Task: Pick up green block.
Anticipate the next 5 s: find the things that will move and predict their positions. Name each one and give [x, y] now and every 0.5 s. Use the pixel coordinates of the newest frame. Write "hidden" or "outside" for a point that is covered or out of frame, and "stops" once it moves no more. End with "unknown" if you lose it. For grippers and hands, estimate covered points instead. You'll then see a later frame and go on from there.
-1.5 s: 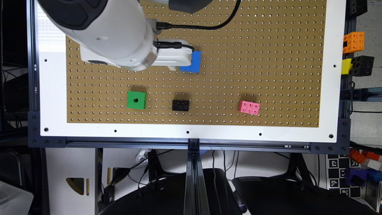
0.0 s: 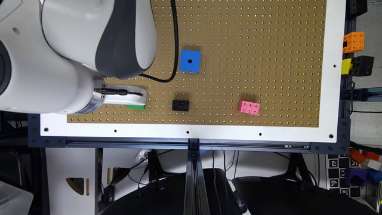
gripper: [118, 99] [123, 97] [125, 97] [129, 96] [134, 98] [137, 98] [137, 107] [138, 107] [138, 106] [138, 106] [133, 106]

